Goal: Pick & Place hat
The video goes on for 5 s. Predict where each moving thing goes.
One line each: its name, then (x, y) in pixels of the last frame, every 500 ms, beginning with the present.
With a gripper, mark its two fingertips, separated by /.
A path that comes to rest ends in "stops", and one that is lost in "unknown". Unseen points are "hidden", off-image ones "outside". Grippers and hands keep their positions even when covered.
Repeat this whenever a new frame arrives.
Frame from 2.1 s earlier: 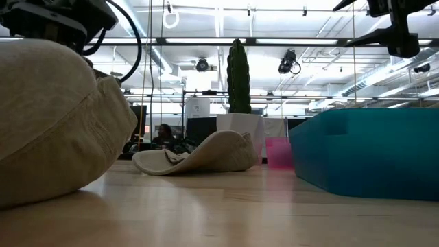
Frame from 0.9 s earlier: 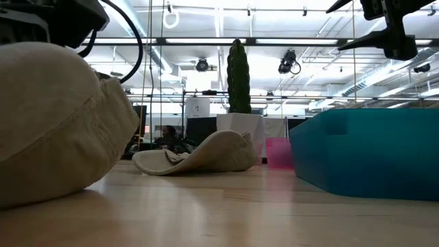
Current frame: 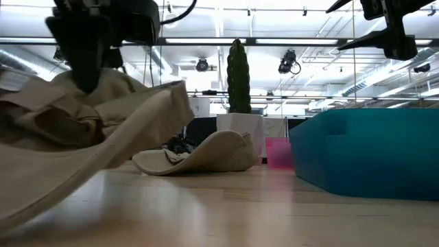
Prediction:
beige baseball cap: (79, 137) (150, 63) (195, 17) (208, 51) (217, 63) (239, 71) (246, 75) (248, 76) (248, 75) (251, 53) (292, 46)
robot's left gripper: (92, 92)/(91, 92) (158, 13)/(157, 12) outside (198, 16)/(198, 16) (208, 26)/(209, 25) (228, 32)/(228, 32) (241, 33)/(242, 33) (241, 35)/(241, 35) (241, 35)/(243, 32) (206, 40)/(212, 33) (191, 35)/(196, 30)
robot's right gripper: (326, 13)/(337, 48) (327, 13)/(337, 48) (324, 6)/(334, 42) outside/(304, 9) outside/(268, 5) (257, 4)/(251, 24) (248, 15)/(243, 35) (245, 32)/(245, 47) (245, 40)/(245, 41) (252, 20)/(252, 20) (284, 2)/(284, 2)

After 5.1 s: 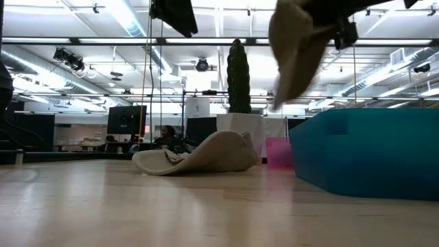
beige baseball cap: (302, 45) (339, 36) (382, 35) (388, 36) (390, 37) (392, 40) (392, 41) (391, 41) (393, 50) (396, 59) (398, 69)
robot's left gripper: (190, 36)/(195, 32) (188, 39)/(194, 35) (186, 41)/(192, 37) (186, 41)/(193, 38) (210, 30)/(215, 24) (232, 25)/(233, 20) outside outside outside outside outside
robot's right gripper: (291, 9)/(291, 9) outside outside outside outside outside outside outside outside outside/(373, 0) (362, 33)/(362, 33)

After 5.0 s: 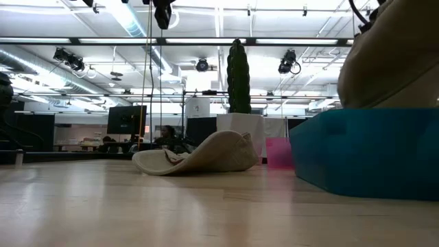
beige baseball cap: (398, 69) (400, 76) (402, 85) (404, 98) (408, 115) (413, 123) stops
robot's left gripper: outside outside outside outside outside outside outside outside (198, 2)/(198, 2) (198, 6)/(198, 6) (198, 7)/(198, 6)
robot's right gripper: (362, 33)/(362, 33) (361, 49)/(361, 49) (384, 61)/(385, 62) (400, 86)/(400, 86) (431, 99)/(431, 100) outside outside outside outside outside outside

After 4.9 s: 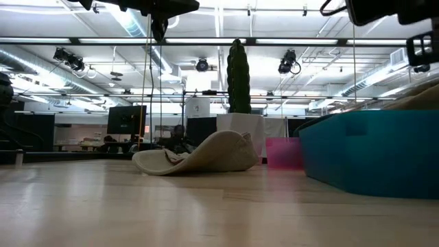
beige baseball cap: (202, 155) (202, 155) (202, 155) (202, 155) (202, 155) (202, 155) (202, 155) (204, 156) (207, 155) (210, 112) (206, 38)
robot's left gripper: (198, 6)/(198, 6) (197, 11)/(197, 11) (197, 14)/(197, 13) (197, 15)/(197, 14) (186, 42)/(187, 37) (138, 106)/(156, 86) (125, 149)/(149, 136) (145, 163)/(168, 150) (154, 159)/(158, 156) (168, 110)/(169, 110) (172, 45)/(172, 44)
robot's right gripper: outside outside outside outside outside (346, 1)/(351, 32) (304, 1)/(308, 27) (302, 2)/(305, 27) (300, 9)/(304, 33) (298, 9)/(303, 33) outside

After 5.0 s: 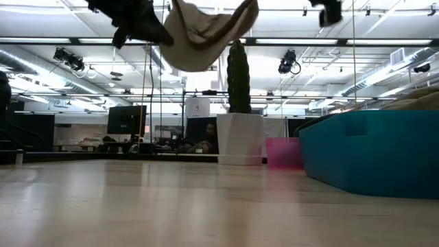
beige baseball cap: (206, 33) (214, 19) (221, 22) (226, 20) (230, 22) (234, 25) (240, 23) (286, 31) (349, 45) (379, 49) (389, 54)
robot's left gripper: (172, 43)/(172, 42) (177, 6)/(178, 7) (183, 12)/(184, 13) (185, 7)/(186, 7) (191, 12)/(191, 12) (190, 13)/(191, 15) (170, 35)/(174, 37) (147, 52)/(151, 55) (152, 47)/(157, 46) outside outside

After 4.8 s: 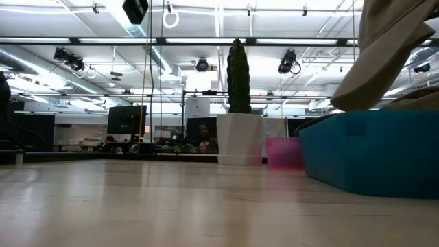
beige baseball cap: (385, 49) (395, 61) (401, 75) (402, 86) (404, 91) (405, 95) (406, 96) stops
robot's left gripper: outside outside outside outside outside outside outside outside outside outside (177, 5)/(177, 5)
robot's right gripper: outside outside (392, 28)/(391, 31) (428, 75)/(428, 77) outside (435, 90)/(436, 92) outside outside outside outside outside

